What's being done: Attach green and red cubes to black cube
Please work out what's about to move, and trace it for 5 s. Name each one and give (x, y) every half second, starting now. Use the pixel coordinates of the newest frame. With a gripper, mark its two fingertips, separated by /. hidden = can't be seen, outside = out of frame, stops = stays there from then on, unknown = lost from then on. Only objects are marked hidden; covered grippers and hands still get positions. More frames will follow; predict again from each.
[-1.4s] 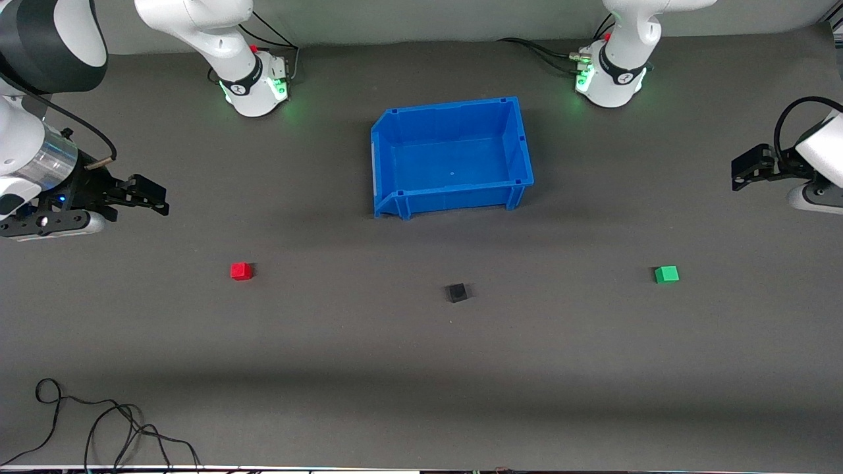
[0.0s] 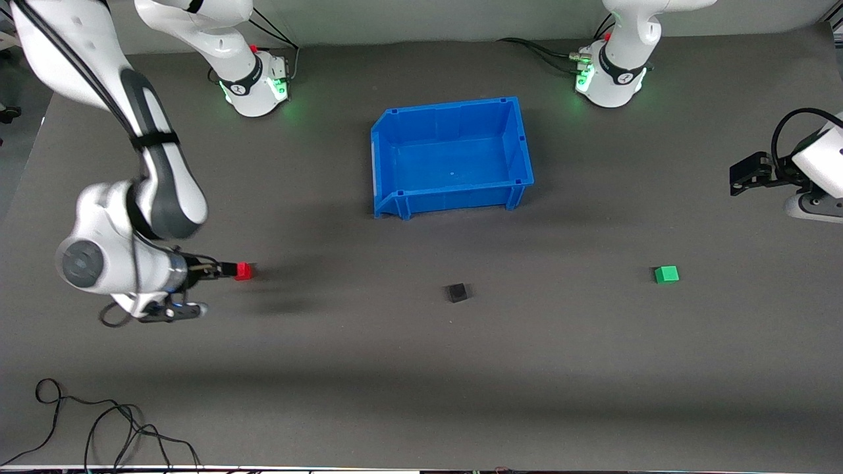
red cube: (241, 271) (241, 271) (241, 271) (241, 271) (270, 276) (316, 280) (364, 291) (405, 299) (426, 299) (432, 300) (440, 298)
green cube: (666, 274) (666, 274) (666, 274) (666, 274) (666, 274) (666, 274) (666, 274) (667, 275) (661, 281) (616, 298) (548, 299)
robot's left gripper: (733, 191)/(794, 198) (743, 195)/(804, 193) (773, 213)/(812, 180) (788, 246)/(792, 199) (739, 285)/(733, 243) (690, 290)/(685, 254) (670, 293)/(667, 258) (671, 285)/(668, 266) (670, 290)/(668, 276) (620, 309)/(617, 293) (548, 309)/(545, 294)
robot's right gripper: (197, 276)/(234, 273) (220, 284)/(253, 281) (230, 276)/(252, 274) (235, 276)/(248, 275) (262, 277)/(275, 283) (310, 278)/(319, 290) (372, 282)/(377, 297) (404, 293)/(405, 308) (423, 294)/(424, 308) (427, 294)/(428, 309) (435, 294)/(436, 308)

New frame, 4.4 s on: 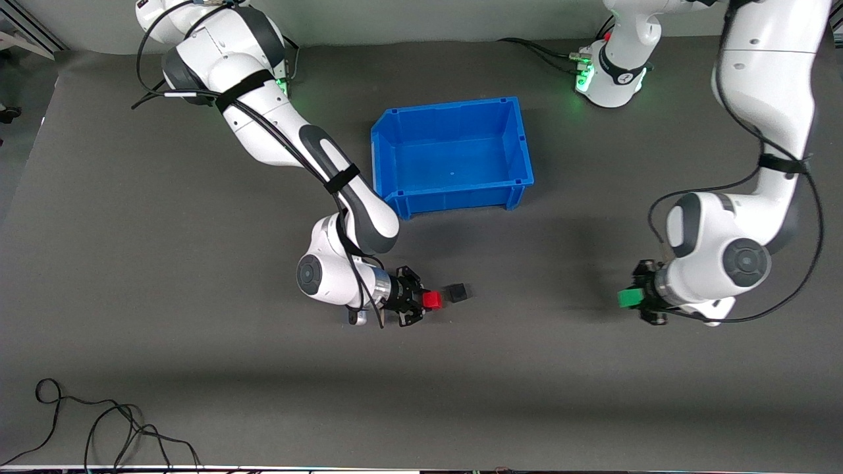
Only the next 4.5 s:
red cube: (431, 300) (439, 299) (443, 295) stops
green cube: (630, 298) (558, 299) (509, 297) (485, 295) (478, 292) stops
robot's left gripper: (633, 307)/(630, 292) (561, 308)/(559, 293) (508, 308)/(507, 293) (483, 298)/(482, 285) (483, 308)/(482, 284) (527, 337)/(523, 299) (638, 331)/(639, 287) (738, 282)/(757, 238) (803, 217)/outside (780, 220)/(842, 210)
robot's right gripper: (427, 294)/(428, 309) (434, 294)/(435, 309) (440, 289)/(441, 304) (442, 288)/(443, 303) (444, 288)/(444, 304) (431, 292)/(432, 327) (355, 292)/(369, 328) (280, 281)/(310, 308) (209, 279)/(246, 295) (148, 237)/(194, 239)

